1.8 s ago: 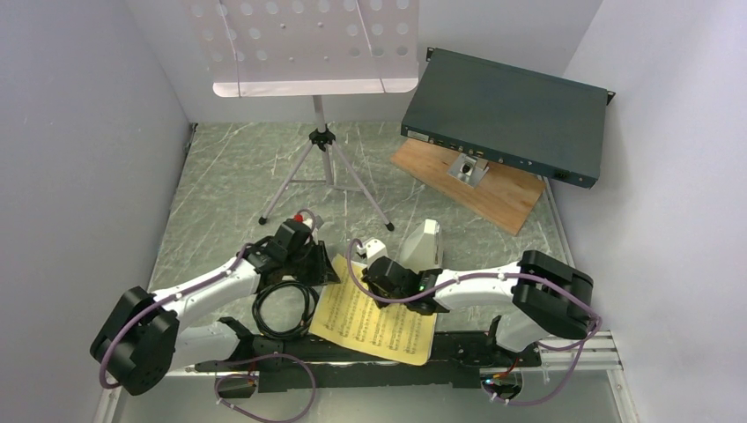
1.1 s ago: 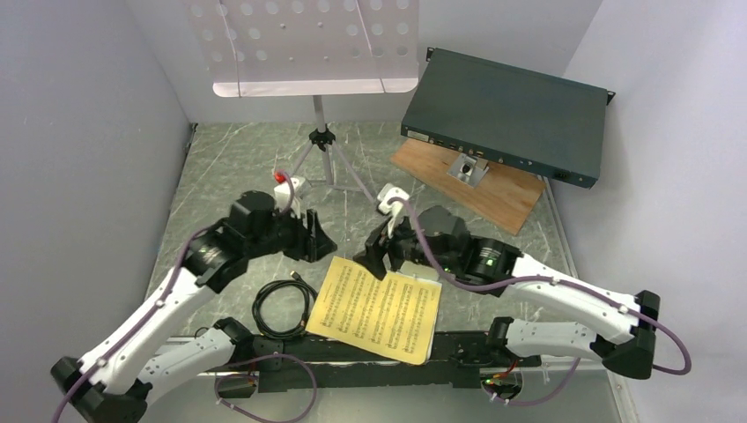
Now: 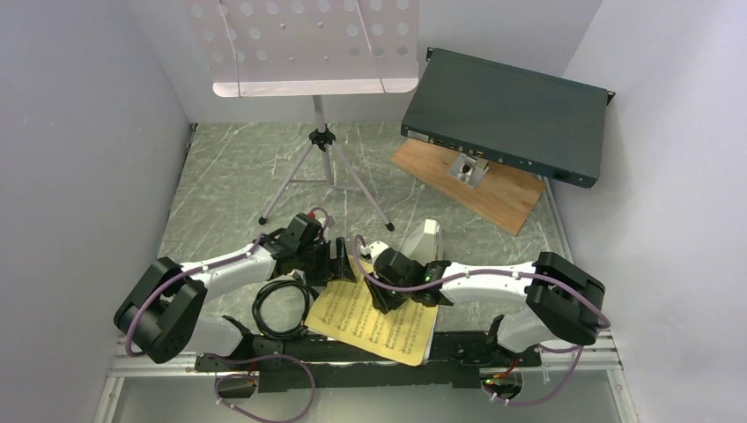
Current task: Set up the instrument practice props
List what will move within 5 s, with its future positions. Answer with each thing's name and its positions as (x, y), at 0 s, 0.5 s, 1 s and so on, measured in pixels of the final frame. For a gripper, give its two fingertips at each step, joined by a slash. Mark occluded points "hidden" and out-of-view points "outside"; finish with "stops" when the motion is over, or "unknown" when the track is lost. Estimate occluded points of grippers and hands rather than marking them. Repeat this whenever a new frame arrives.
robot's left gripper: (331, 284)/(355, 280) (334, 278)/(354, 274) (334, 278)/(352, 274) (333, 281)/(350, 276) (327, 287)/(345, 282) (325, 288)/(343, 284) (323, 287)/(341, 283) (298, 297)/(324, 287) (298, 306)/(323, 294) (305, 300)/(324, 291) (315, 293)/(332, 283)
robot's right gripper: (375, 305)/(382, 299) (372, 303)/(378, 298) (372, 303)/(378, 298) (370, 302)/(376, 298) (366, 302)/(372, 298) (363, 302)/(368, 298) stops

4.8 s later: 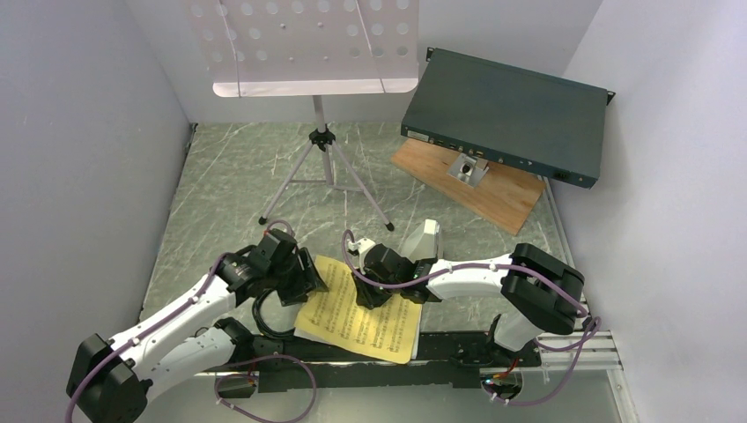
yellow sheet music: (360, 310) (359, 309) (357, 305) (334, 253) (348, 249) (360, 263) (359, 266) (363, 270) (349, 181) (322, 73) (309, 52)
robot's left gripper: (308, 298)/(326, 289) (318, 292)/(331, 286) (323, 282)/(323, 282) (323, 247)/(323, 247) (325, 243)/(325, 243) (331, 242)/(331, 242) (331, 247)/(331, 247) (330, 244)/(330, 251) (276, 139)/(315, 159) (213, 79)/(259, 79) (189, 58)/(223, 53)
robot's right gripper: (358, 303)/(362, 299) (358, 303)/(362, 299) (362, 302)/(370, 295) (363, 225)/(376, 207) (370, 275)/(371, 244) (383, 287)/(381, 261) (384, 285)/(383, 264) (379, 273)/(379, 273) (366, 198)/(367, 198) (334, 80)/(334, 80) (309, 35)/(310, 34)

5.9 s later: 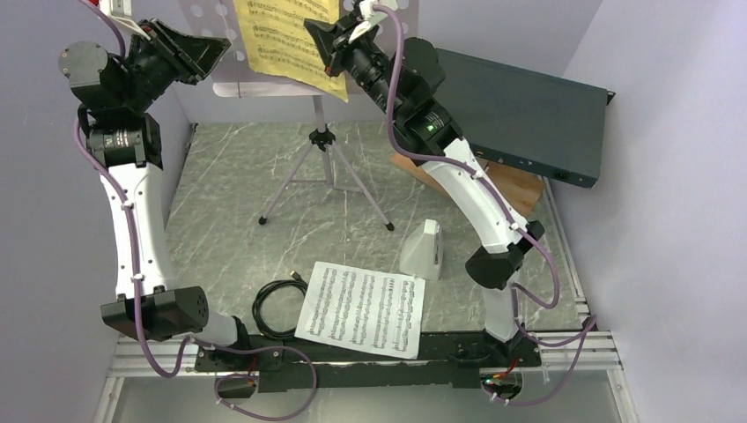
yellow sheet music: (289, 30) (283, 30) (280, 30) (278, 32) (276, 34) (261, 37) (252, 35) (246, 33) (249, 35) stops
robot's right gripper: (307, 20)/(308, 20) (303, 23)/(304, 23) (300, 23)/(301, 23) (296, 25)/(297, 25) (299, 23)/(299, 23) (284, 30)/(285, 29) (270, 42)/(270, 41) (268, 33)/(268, 32) (261, 42)/(272, 26) (279, 49)/(310, 22) (282, 50)/(304, 37)

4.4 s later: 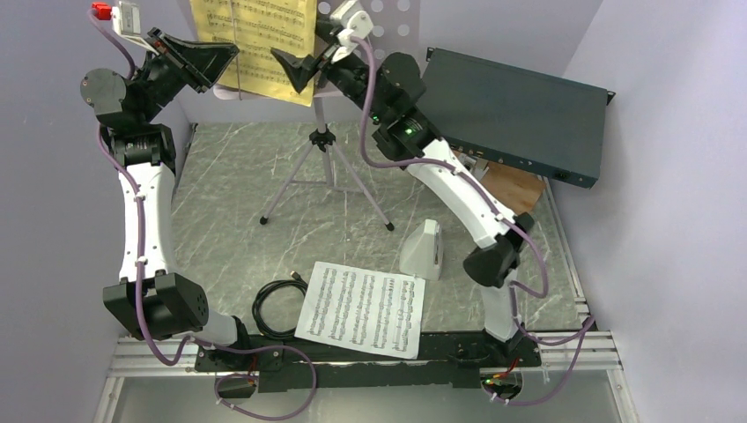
yellow sheet music: (253, 37) (250, 39) (249, 39) (248, 37) (244, 30) (241, 23) (247, 21) (258, 23) (255, 22) (257, 17) (262, 12)
robot's left gripper: (232, 45)/(235, 46) (233, 46)/(235, 47) (234, 48)/(236, 49) (234, 49)/(236, 49) (234, 50)/(234, 50) (234, 50)/(236, 51) (236, 49)/(238, 50) (239, 50)/(240, 51) (237, 56)/(237, 56) (237, 59)/(237, 59) (237, 59)/(245, 68)
robot's right gripper: (273, 49)/(303, 20) (282, 48)/(303, 34) (289, 67)/(303, 62) (276, 75)/(281, 72) (269, 69)/(270, 68) (273, 47)/(273, 46) (280, 63)/(280, 62) (281, 63)/(282, 63) (289, 56)/(289, 56) (301, 53)/(301, 52) (301, 47)/(301, 46)

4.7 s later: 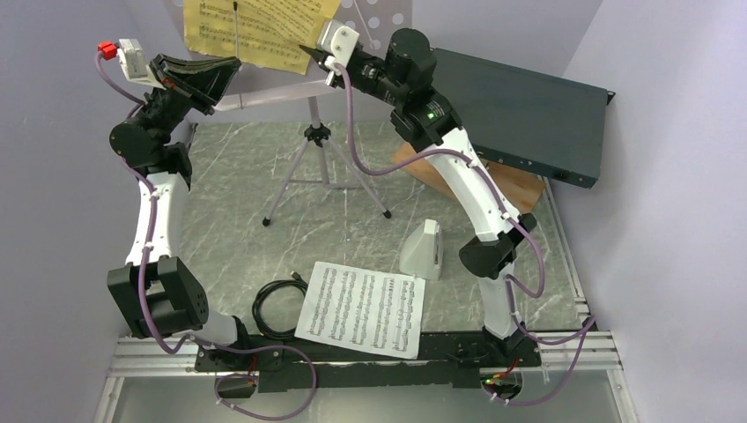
robot's left gripper: (237, 59)/(237, 59) (229, 63)/(246, 80) (171, 48)/(184, 43) (187, 39)/(186, 30) (176, 31)/(187, 20) (175, 32)/(187, 23) (184, 33)/(190, 22) (187, 22)/(190, 15) (197, 15)/(197, 15) (196, 36)/(196, 36) (199, 48)/(199, 48)
robot's right gripper: (301, 46)/(302, 46) (300, 47)/(301, 47) (301, 50)/(301, 49) (300, 51)/(300, 50) (300, 51)/(301, 51) (301, 52)/(302, 51) (302, 52)/(303, 51) (301, 52)/(302, 52) (301, 53)/(301, 52) (319, 57)/(340, 40) (259, 91)/(281, 76)

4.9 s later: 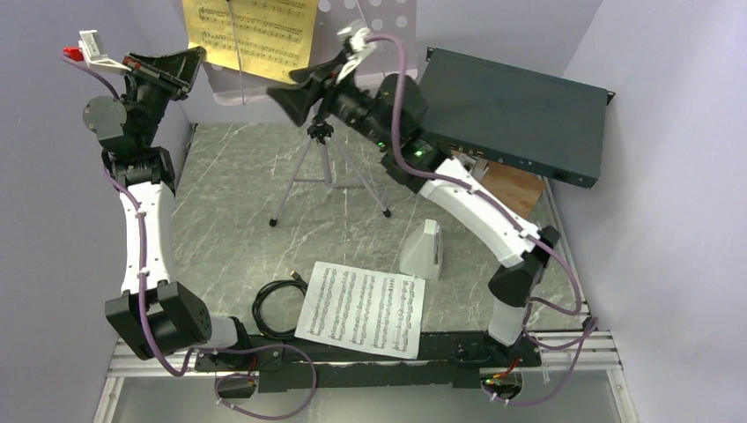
yellow sheet music: (251, 23) (250, 28) (250, 32) (250, 35) (247, 41) (246, 44) (246, 46) (244, 47) (243, 47) stops
robot's left gripper: (199, 47)/(199, 47) (199, 54)/(199, 54) (203, 67)/(203, 67) (208, 77)/(208, 77) (209, 90)/(209, 90) (200, 88)/(200, 88) (202, 94)/(202, 94) (203, 94)/(203, 94) (205, 95)/(205, 95) (208, 97)/(208, 97) (208, 91)/(208, 91)
robot's right gripper: (270, 87)/(291, 72) (249, 87)/(265, 78) (244, 69)/(260, 59) (236, 77)/(249, 65) (237, 70)/(240, 68) (232, 79)/(245, 64) (272, 68)/(295, 55) (289, 64)/(310, 60) (287, 51)/(300, 48) (283, 30)/(284, 29) (276, 19)/(276, 19)

